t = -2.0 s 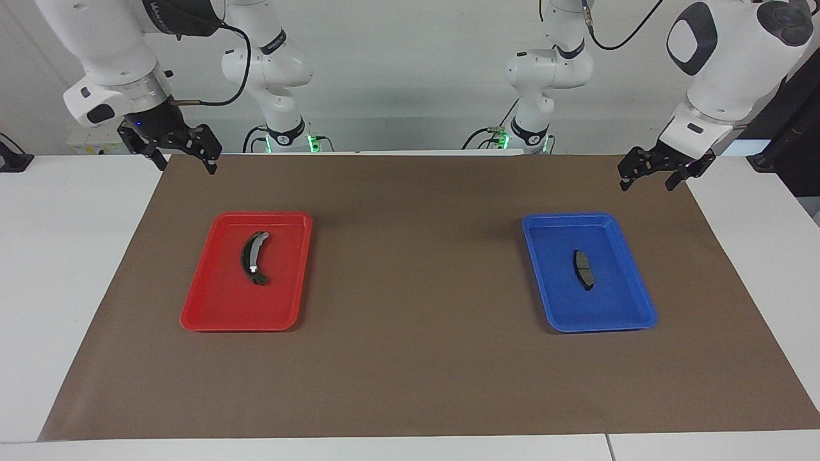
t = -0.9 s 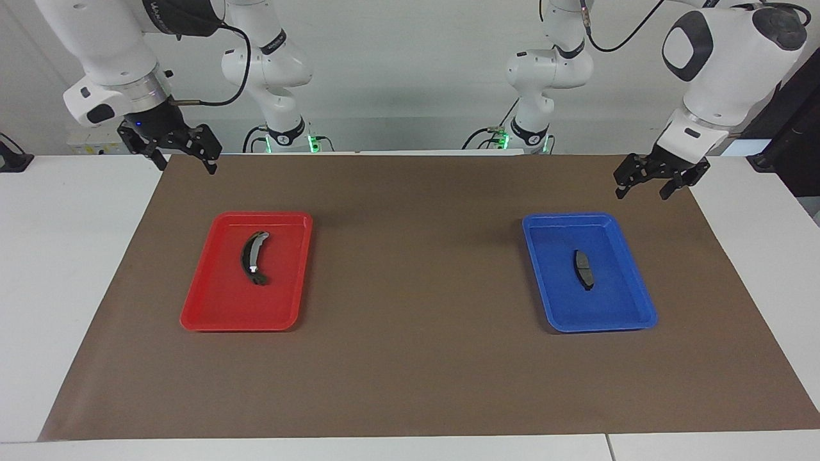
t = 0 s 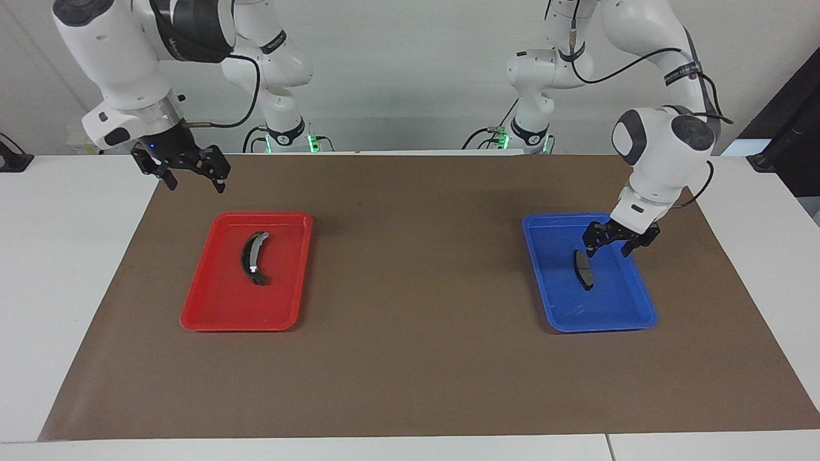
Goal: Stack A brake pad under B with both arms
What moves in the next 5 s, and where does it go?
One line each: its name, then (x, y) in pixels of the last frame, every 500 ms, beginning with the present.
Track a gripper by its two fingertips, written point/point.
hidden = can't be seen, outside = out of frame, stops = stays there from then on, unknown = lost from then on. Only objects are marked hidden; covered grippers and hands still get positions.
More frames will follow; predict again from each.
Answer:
small flat dark brake pad: (583, 269) (583, 269) (583, 269) (583, 269) (584, 266) (582, 257) (500, 250) (446, 258) (427, 271) stops
curved brake shoe with silver rib: (254, 257) (254, 257) (254, 257) (254, 257) (254, 257) (254, 257) (252, 256) (239, 256) (228, 239) (249, 230) (313, 243)
robot's left gripper: (594, 254)/(627, 253) (577, 268)/(607, 266) (571, 266)/(600, 265) (576, 273)/(599, 272) (579, 271)/(592, 270) (578, 256)/(593, 257) (493, 250)/(508, 249) (439, 259)/(453, 259) (419, 276)/(432, 276) (413, 277)/(436, 278) (455, 259)/(492, 259)
robot's right gripper: (174, 186)/(218, 189) (208, 235)/(247, 235) (229, 255)/(265, 252) (232, 262)/(267, 259) (233, 263)/(266, 260) (241, 264)/(261, 261) (244, 262)/(259, 260) (229, 260)/(246, 258) (213, 234)/(232, 233) (233, 224)/(252, 223) (303, 243)/(321, 243)

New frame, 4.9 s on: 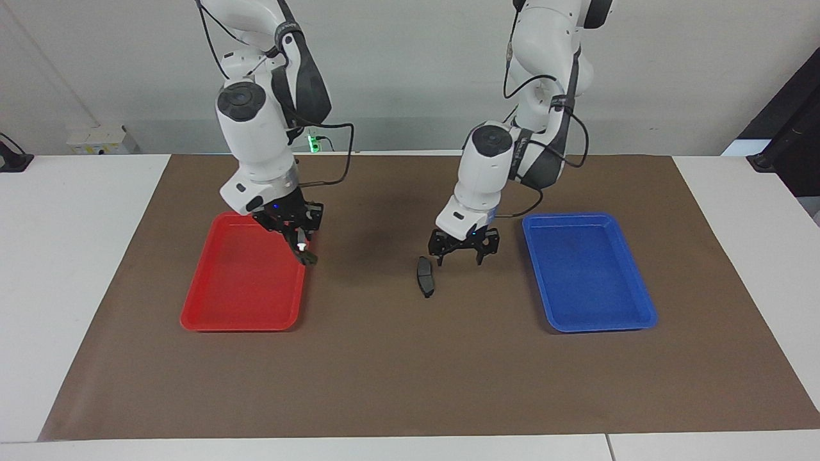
curved brake shoe with silver rib: (300, 241) (373, 256) (411, 272) (421, 273) stops
robot's left gripper: (440, 265)/(476, 264) (534, 236)/(574, 238) (604, 206)/(647, 212) (635, 187)/(677, 192) stops
robot's right gripper: (289, 239)/(307, 239) (360, 257)/(378, 256) (396, 279)/(412, 277) (408, 278)/(423, 276) (407, 280)/(423, 277) (407, 280)/(423, 277) (407, 280)/(422, 277) (393, 277)/(426, 273) (348, 260)/(387, 261) (245, 238)/(287, 247) (175, 179)/(220, 187)

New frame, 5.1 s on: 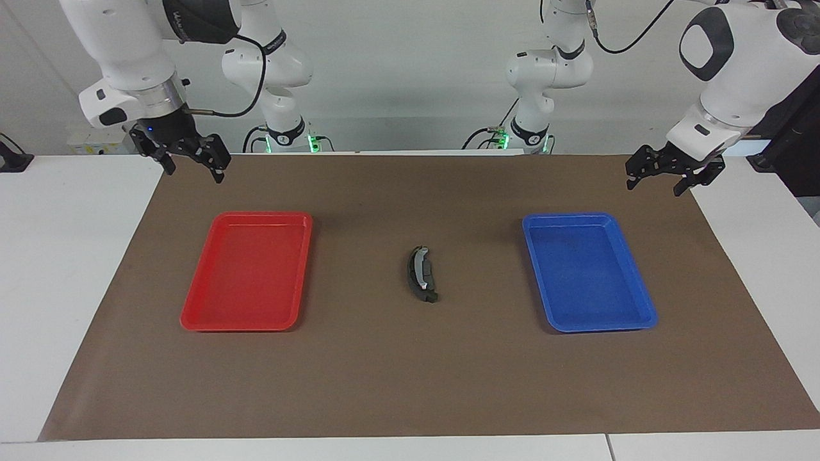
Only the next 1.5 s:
robot's right gripper: (172, 172)/(217, 180) (161, 163)/(207, 169) stops

